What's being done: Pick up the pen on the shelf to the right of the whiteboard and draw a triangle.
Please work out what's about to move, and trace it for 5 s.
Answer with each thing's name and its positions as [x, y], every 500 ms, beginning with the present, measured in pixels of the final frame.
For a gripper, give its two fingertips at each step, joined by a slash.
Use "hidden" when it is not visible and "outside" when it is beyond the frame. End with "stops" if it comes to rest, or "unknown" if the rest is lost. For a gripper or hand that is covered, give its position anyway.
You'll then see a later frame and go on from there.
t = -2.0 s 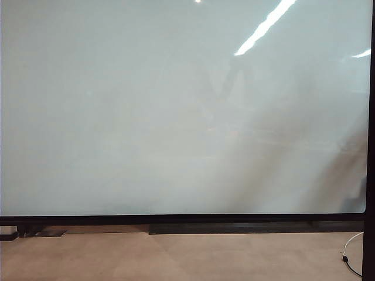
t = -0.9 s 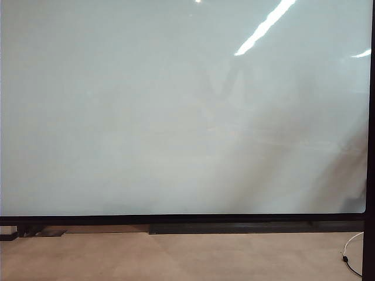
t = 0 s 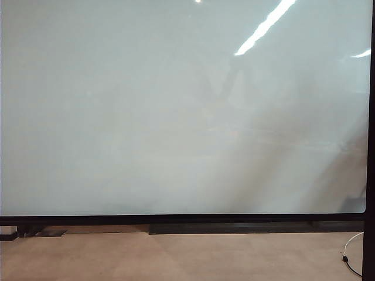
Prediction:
white marker pen: hidden hidden hidden hidden [363, 4] [254, 3] [212, 3] [194, 28] [201, 29] [201, 33] [206, 33]
robot's right gripper: outside outside outside outside outside outside outside [193, 18]/[198, 18] [198, 19]/[202, 19] [199, 25]/[204, 25] [206, 29]/[210, 28]

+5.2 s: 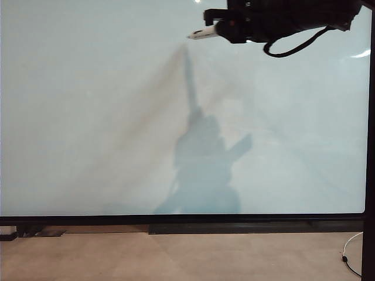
white marker pen: [207, 33] [211, 33] [213, 34] [212, 32] [208, 39] [202, 49] [196, 62] [192, 74] [189, 79] [187, 83] [186, 87]
robot's right gripper: [213, 27]/[217, 27] [218, 29]/[221, 29] [219, 32]/[222, 32] [222, 29]/[226, 29] [217, 36]/[221, 36] [208, 51]/[212, 51] [204, 58]/[208, 58] [199, 70]/[202, 70] [197, 75]/[201, 75] [195, 79]/[198, 79] [194, 83]/[197, 83]

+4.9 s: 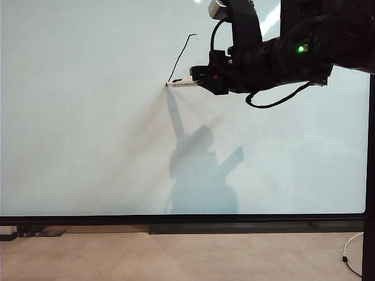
white marker pen: [187, 83] [175, 97] [164, 106] [162, 111] [157, 115] [151, 127] [142, 133] [142, 133] [145, 136] [153, 140] [169, 140]
robot's right gripper: [195, 80]/[198, 80] [183, 93]/[187, 93] [169, 109]/[172, 109] [168, 110]/[171, 110] [164, 118]/[167, 118] [160, 127]/[163, 127] [151, 133]/[155, 133] [151, 133]/[155, 133] [153, 134]/[157, 134] [165, 141]/[168, 141] [184, 139]/[187, 139]

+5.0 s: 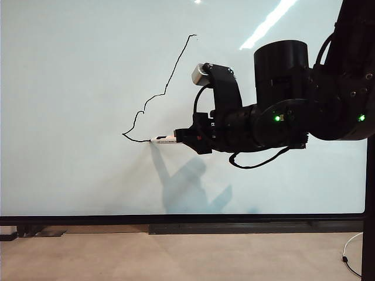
white marker pen: [169, 140] [189, 140] [206, 139] [223, 140] [263, 142] [285, 141] [301, 141] [264, 59] [225, 35] [210, 27] [211, 33]
robot's right gripper: [184, 139]/[187, 139] [202, 140]/[205, 140] [220, 139]/[223, 138] [239, 139]/[242, 139] [274, 141]/[277, 141] [302, 138]/[306, 138] [316, 140]/[319, 139] [277, 53]/[281, 52] [228, 32]/[231, 32] [220, 24]/[223, 24] [223, 31]/[226, 31]

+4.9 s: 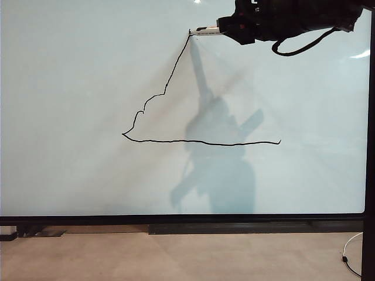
white marker pen: [210, 31] [214, 39] [222, 47] [231, 56] [238, 66] [244, 75] [249, 85] [254, 96] [263, 108] [268, 123] [274, 125]
robot's right gripper: [222, 30]/[226, 30] [227, 40]/[230, 40] [235, 49]/[239, 49] [246, 62]/[249, 62] [253, 71]/[256, 70] [256, 81]/[259, 80] [265, 92]/[269, 92] [268, 106]/[272, 105] [274, 113]/[278, 112] [281, 130]/[284, 129] [289, 133]/[292, 133]

